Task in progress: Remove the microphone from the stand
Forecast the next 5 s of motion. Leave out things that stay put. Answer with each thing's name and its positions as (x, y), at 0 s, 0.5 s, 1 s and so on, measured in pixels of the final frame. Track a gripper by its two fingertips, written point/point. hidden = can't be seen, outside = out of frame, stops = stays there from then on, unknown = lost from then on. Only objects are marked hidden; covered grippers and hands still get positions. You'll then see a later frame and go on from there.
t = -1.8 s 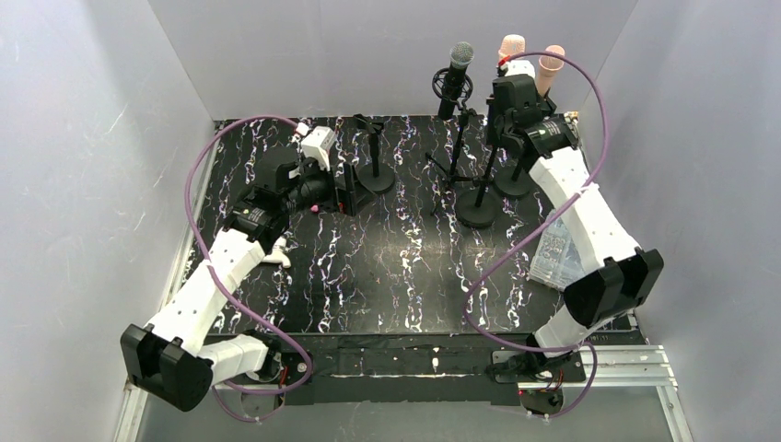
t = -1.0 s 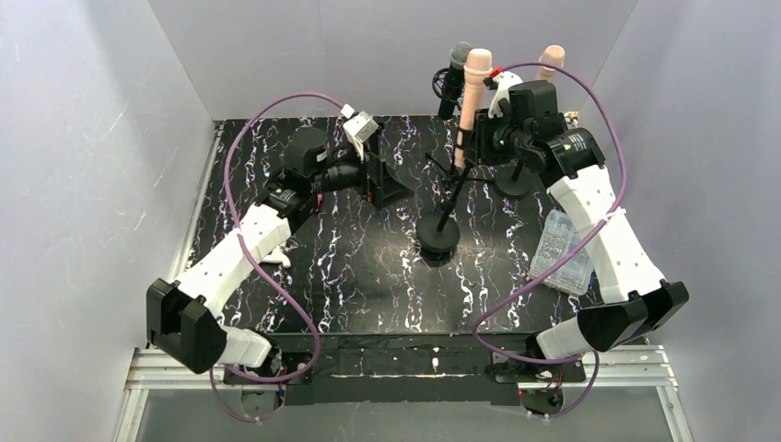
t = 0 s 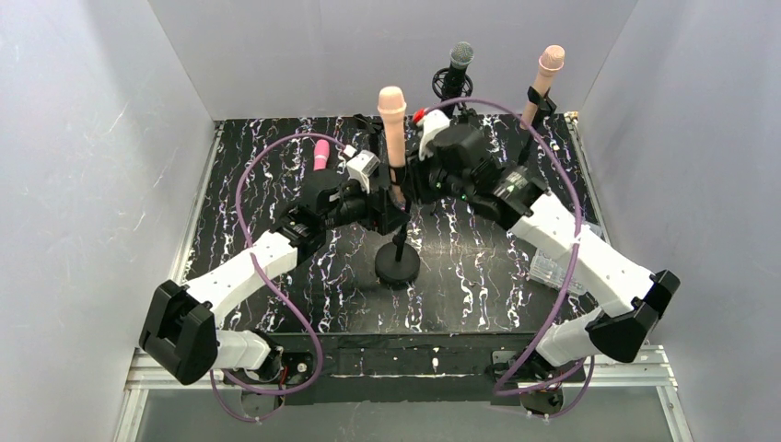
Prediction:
robot's left gripper: (394, 207)/(409, 218) (389, 219)/(402, 228) (384, 235)/(397, 240) (391, 242)/(400, 243) (395, 248)/(402, 247) (402, 245)/(402, 245) (399, 245)/(400, 244) (396, 247)/(396, 245) (386, 251)/(394, 238) (363, 229)/(381, 230) (383, 237)/(395, 259)

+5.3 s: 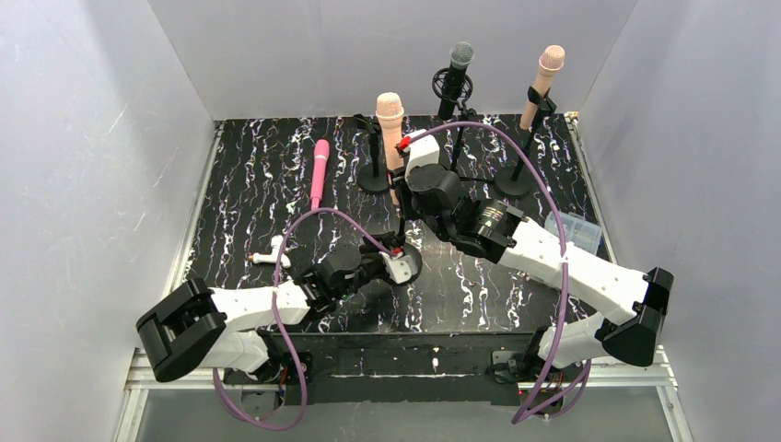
robot's left gripper: (396, 235)/(402, 250) (395, 236)/(398, 243) (395, 241)/(399, 247) (396, 246)/(401, 251) (402, 253)/(405, 252) (400, 253)/(402, 250) (387, 249)/(397, 244) (386, 242)/(397, 251) (395, 245)/(402, 250) (400, 247)/(401, 247) (401, 247)/(402, 245)

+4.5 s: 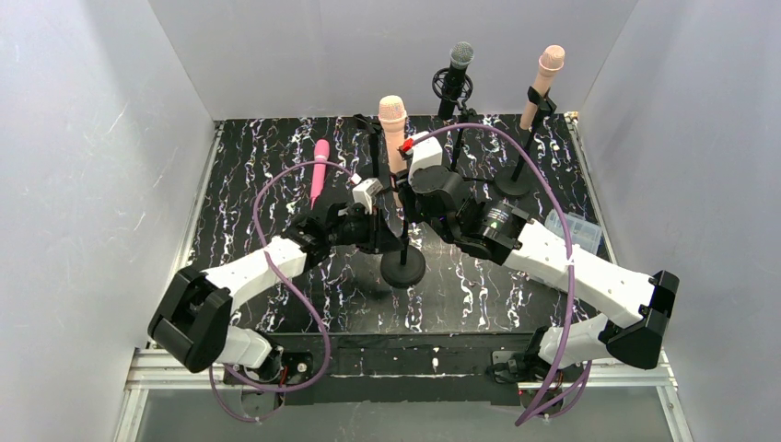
peach microphone: (395, 149) (397, 149) (398, 149) (396, 149) (394, 150) (393, 150) (394, 150) (393, 155) (394, 154) (399, 175) (397, 184)
robot's left gripper: (400, 246)/(402, 247) (401, 248)/(402, 246) (389, 241)/(396, 231) (382, 232)/(394, 245) (389, 233)/(398, 251) (395, 235)/(399, 244) (396, 237)/(400, 244) (396, 244)/(401, 249) (399, 248)/(402, 247) (382, 242)/(394, 240) (370, 203)/(386, 207)
robot's right gripper: (401, 195)/(410, 191) (402, 194)/(412, 190) (402, 194)/(411, 190) (401, 194)/(411, 191) (400, 195)/(410, 191) (400, 195)/(410, 191) (401, 194)/(410, 190) (400, 200)/(410, 195) (402, 199)/(411, 195) (407, 221)/(416, 217) (406, 234)/(414, 229)

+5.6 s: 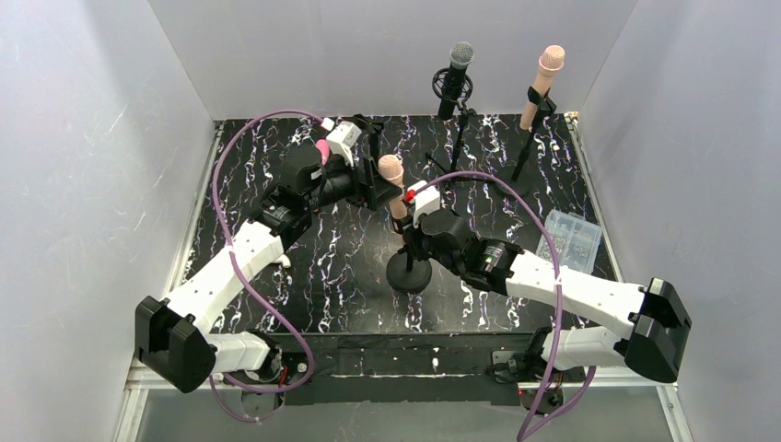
peach microphone: (394, 193) (393, 190) (391, 187) (388, 184) (384, 180) (375, 148) (320, 111) (295, 144) (286, 163) (289, 170) (292, 177)
robot's left gripper: (384, 182)/(401, 191) (402, 186)/(409, 190) (398, 181)/(406, 186) (389, 178)/(399, 183) (385, 176)/(394, 180) (372, 122)/(383, 127) (315, 98)/(330, 101) (285, 131)/(297, 131) (285, 149)/(295, 149) (290, 169)/(299, 169) (291, 174)/(303, 173)

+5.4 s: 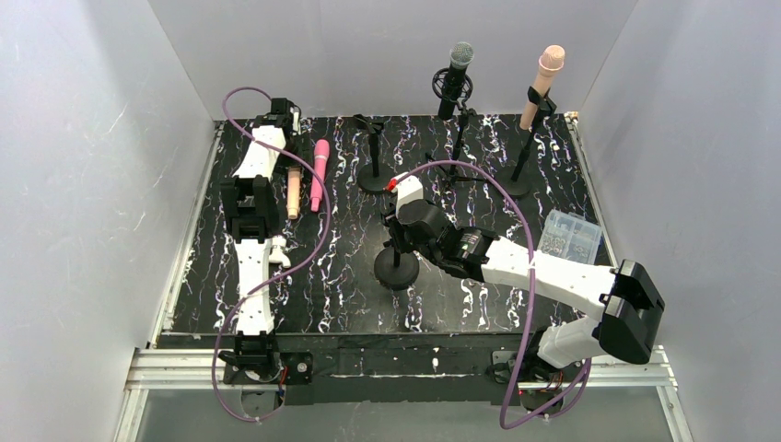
black round-base microphone stand: (395, 254) (395, 254) (395, 254) (396, 250) (396, 245) (397, 241) (399, 244) (400, 247) (394, 234) (379, 207) (369, 196)
robot's left gripper: (288, 173)/(307, 171) (282, 170)/(309, 169) (267, 142)/(298, 140) (267, 135)/(302, 129) (298, 183)/(331, 177) (354, 245)/(384, 245) (384, 242)/(406, 248) (406, 243)/(412, 248) (399, 227)/(401, 229) (381, 192)/(384, 193) (367, 188)/(373, 190)
robot's right gripper: (391, 233)/(400, 229) (391, 233)/(399, 229) (392, 231)/(400, 227) (390, 219)/(399, 215) (381, 195)/(390, 191) (384, 197)/(393, 194) (395, 211)/(404, 208) (397, 228)/(421, 220) (411, 222)/(443, 214) (436, 202)/(471, 198) (444, 196)/(479, 194)

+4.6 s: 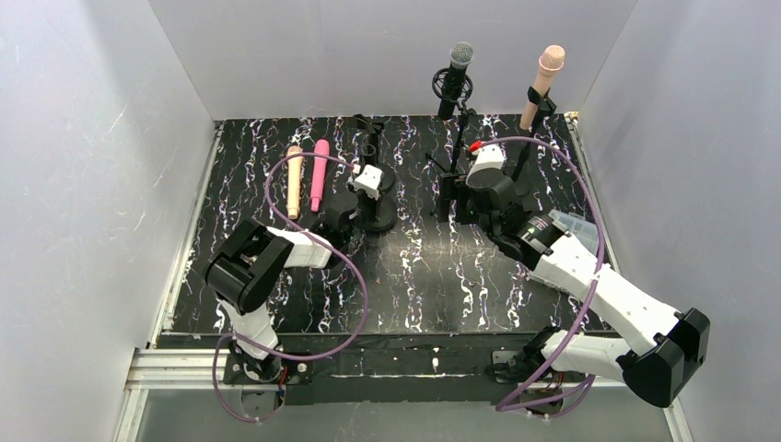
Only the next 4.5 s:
black microphone with grey head: (454, 81) (454, 81) (454, 81) (454, 81) (454, 81) (454, 81) (454, 81) (453, 79) (451, 79) (446, 94)
black tripod stand with shock mount: (455, 147) (455, 147) (455, 147) (455, 147) (455, 147) (455, 147) (455, 147) (454, 146) (452, 146) (446, 167)
robot's left gripper: (380, 191)/(383, 193) (367, 187)/(373, 190) (351, 179)/(381, 190) (337, 186)/(369, 193) (320, 181)/(356, 185) (323, 190)/(358, 196) (324, 193)/(359, 199) (325, 194)/(359, 200) (326, 191)/(361, 197) (338, 180)/(372, 188)
robot's right gripper: (437, 201)/(472, 198) (444, 195)/(479, 194) (442, 186)/(478, 185) (440, 170)/(477, 170) (462, 142)/(499, 144) (450, 133)/(480, 130) (456, 122)/(478, 120) (455, 116)/(470, 115) (451, 117)/(466, 116) (449, 136)/(464, 135)

